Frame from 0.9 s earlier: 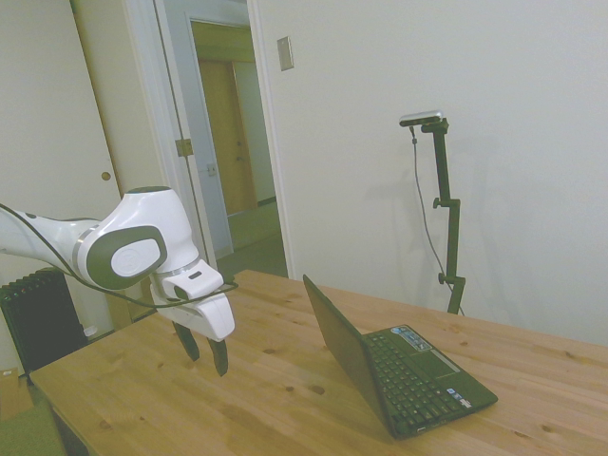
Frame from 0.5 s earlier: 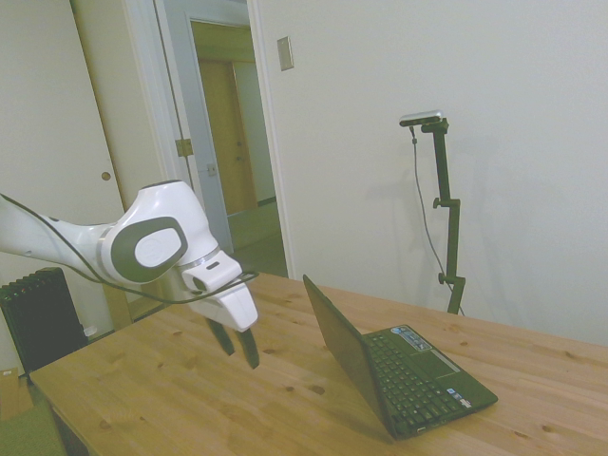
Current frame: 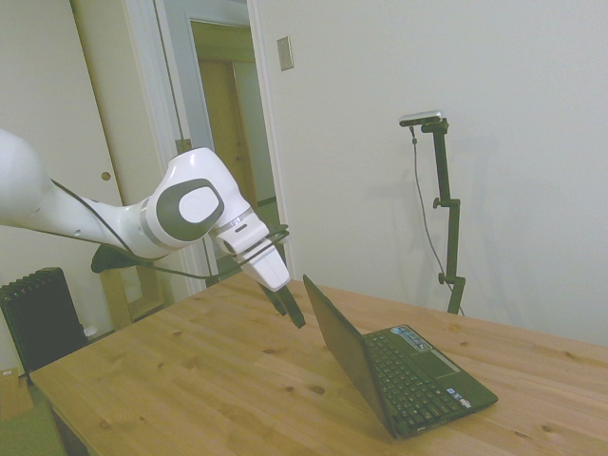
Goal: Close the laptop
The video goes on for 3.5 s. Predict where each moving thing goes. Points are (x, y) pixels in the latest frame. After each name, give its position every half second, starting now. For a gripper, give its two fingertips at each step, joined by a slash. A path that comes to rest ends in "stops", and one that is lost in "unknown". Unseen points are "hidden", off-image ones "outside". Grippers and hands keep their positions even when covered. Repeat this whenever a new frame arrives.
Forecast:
black laptop: (393, 371) (393, 371) (393, 371) (393, 371) (395, 371) (401, 371) (407, 371) (411, 371)
gripper: (301, 323)/(287, 312) (321, 317)/(308, 303) (320, 322)/(309, 306) (323, 322)/(316, 310) (329, 315)/(327, 312) (371, 331)/(371, 331) (425, 353)/(425, 353) (436, 373)/(436, 373)

